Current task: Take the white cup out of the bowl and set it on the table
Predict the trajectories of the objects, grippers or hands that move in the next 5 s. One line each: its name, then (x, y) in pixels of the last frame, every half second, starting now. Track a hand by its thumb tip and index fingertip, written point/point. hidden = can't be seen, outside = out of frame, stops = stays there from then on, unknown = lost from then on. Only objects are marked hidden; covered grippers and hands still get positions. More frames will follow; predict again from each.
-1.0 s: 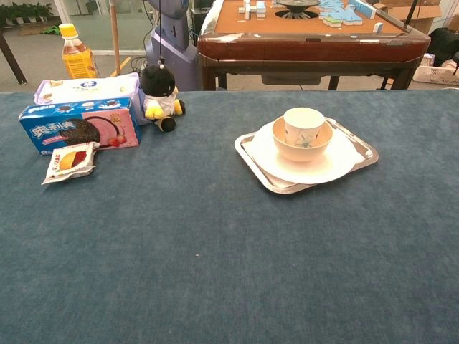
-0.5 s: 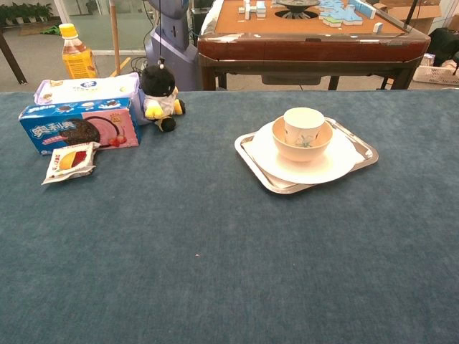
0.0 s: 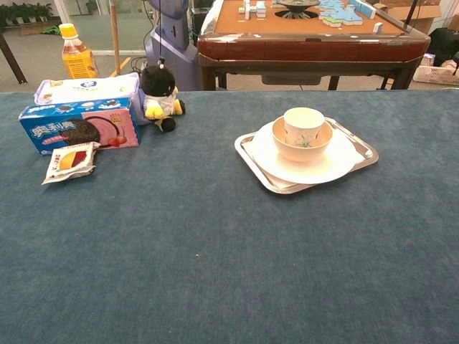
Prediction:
white paper cup with blue flower: (303, 130) (303, 130) (303, 130) (303, 130) (303, 130) (303, 130) (303, 130) (303, 130) (309, 128) (311, 124) (308, 109)
five-fingered robot hand: outside (436, 122)/(458, 96) (369, 115)/(371, 98) (340, 123)/(335, 107) (333, 129)/(326, 114) (324, 138)/(316, 120) (313, 139)/(307, 122) (310, 134)/(309, 128) (313, 134)/(317, 128) (312, 129)/(319, 123) (308, 114)/(317, 108)

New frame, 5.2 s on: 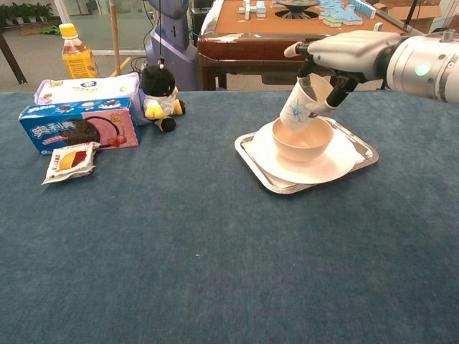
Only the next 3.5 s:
white paper cup with blue flower: (306, 101) (307, 120) (320, 160) (321, 191) (311, 204) (307, 206) stops
five-fingered robot hand: (306, 106)/(316, 100) (309, 126)/(319, 119) (320, 170)/(330, 162) (320, 203)/(330, 196) (317, 221)/(320, 207) (321, 210)/(316, 189) (372, 150)/(370, 127) outside

